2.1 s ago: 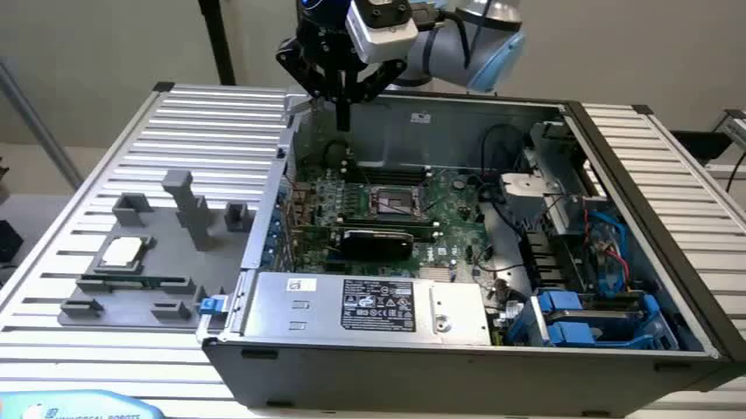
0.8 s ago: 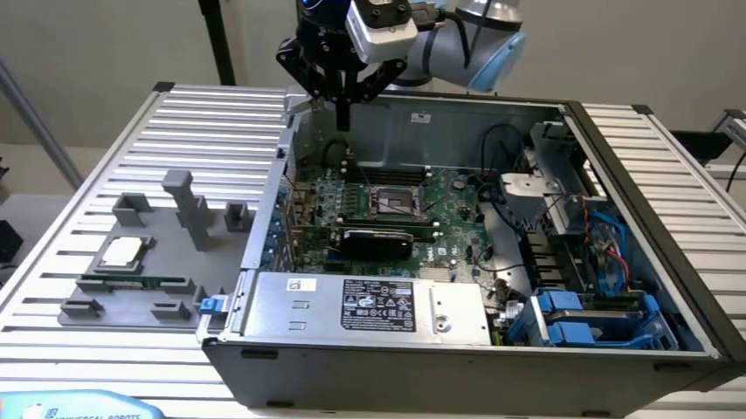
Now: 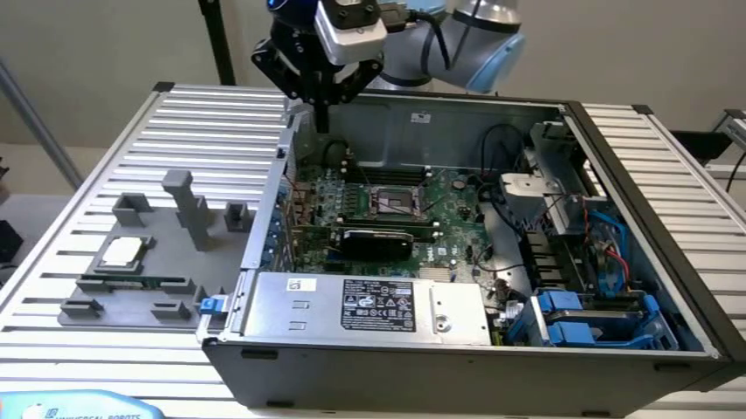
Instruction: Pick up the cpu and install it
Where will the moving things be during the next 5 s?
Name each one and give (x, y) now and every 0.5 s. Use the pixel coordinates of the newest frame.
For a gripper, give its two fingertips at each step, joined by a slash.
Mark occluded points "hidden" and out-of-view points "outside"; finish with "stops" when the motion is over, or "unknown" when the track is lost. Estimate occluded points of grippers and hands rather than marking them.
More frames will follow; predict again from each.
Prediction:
gripper: (325, 130)/(325, 130) (305, 130)/(305, 130) (285, 129)/(284, 129) (265, 129)/(264, 129) (244, 129)/(244, 129) (224, 129)/(223, 129) (204, 129)/(203, 129) (184, 130)/(183, 130) (164, 132)/(164, 132) (145, 134)/(144, 134) (126, 137)/(126, 137)

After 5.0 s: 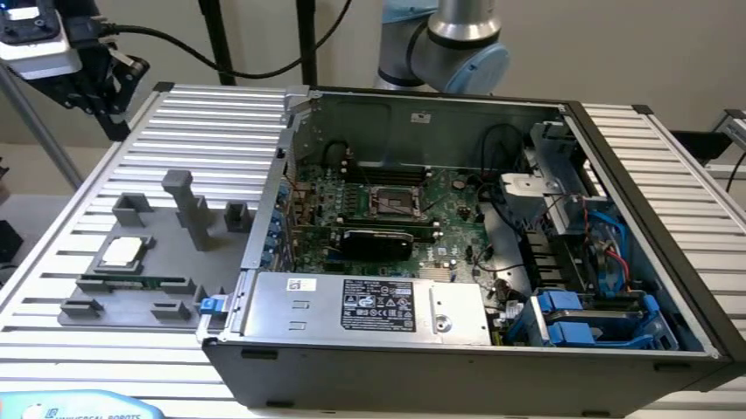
gripper: (126, 137)/(126, 137) (109, 141)/(108, 141) (91, 146)/(90, 146) (74, 150)/(74, 150) (71, 151)/(71, 151) (71, 151)/(71, 151) (71, 151)/(71, 151) (77, 152)/(65, 151) (84, 152)/(57, 150) (90, 151)/(49, 148) (97, 156)/(51, 153)

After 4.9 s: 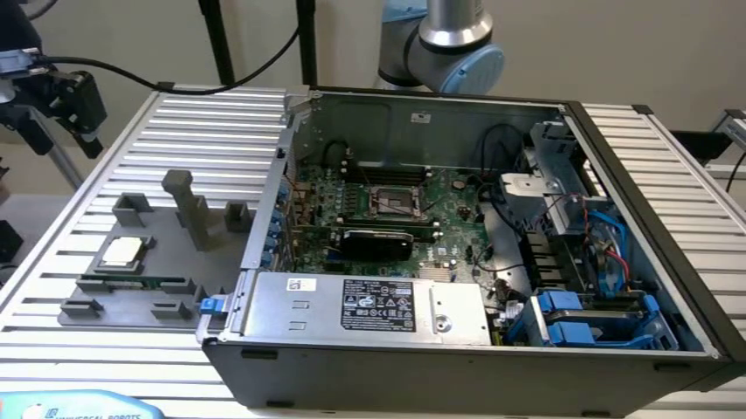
gripper: (96, 155)/(50, 152) (101, 162)/(55, 159) (105, 169)/(60, 166) (110, 177)/(66, 174) (114, 184)/(70, 181) (117, 192)/(73, 189) (119, 199)/(76, 196) (121, 206)/(78, 203) (123, 213)/(80, 210) (125, 220)/(83, 217) (127, 226)/(85, 223)

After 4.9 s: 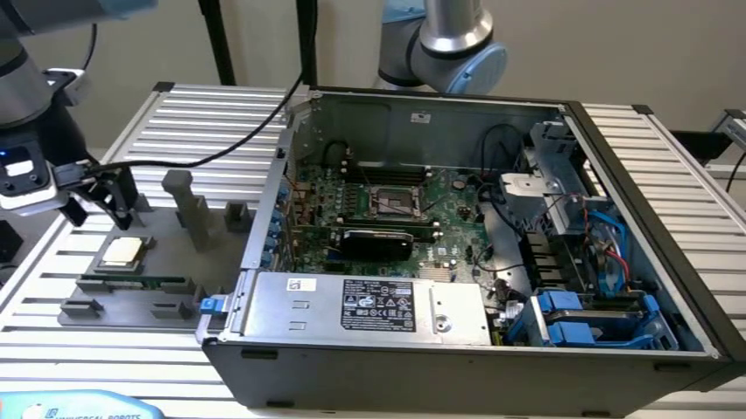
gripper: (127, 225)/(84, 222) (129, 231)/(87, 228) (132, 235)/(91, 232) (136, 239)/(95, 237) (139, 244)/(99, 241) (142, 247)/(102, 245) stops

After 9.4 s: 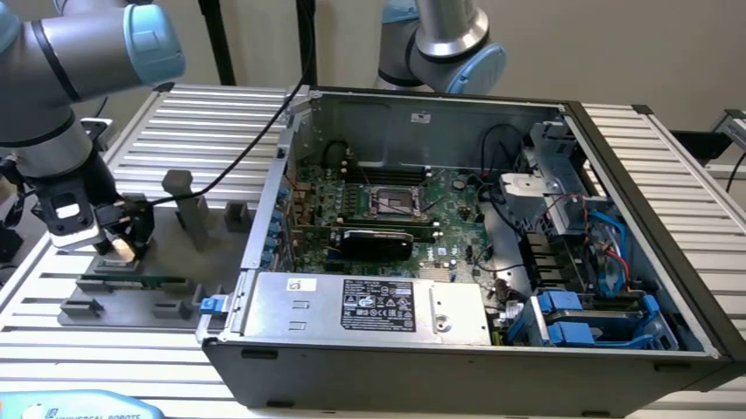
silver CPU: (122, 251) (120, 248) (117, 245) (114, 241) (111, 238) (105, 228) (98, 217) (92, 206) (93, 193) (98, 180) (106, 166)
gripper: (144, 253)/(107, 251) (142, 254)/(110, 252) (142, 254)/(110, 252) (141, 253)/(109, 251) (135, 244)/(102, 242) (129, 233)/(95, 232) (122, 222)/(87, 221) (117, 211)/(81, 209) (119, 199)/(82, 197) (125, 186)/(86, 184) (132, 171)/(92, 169)

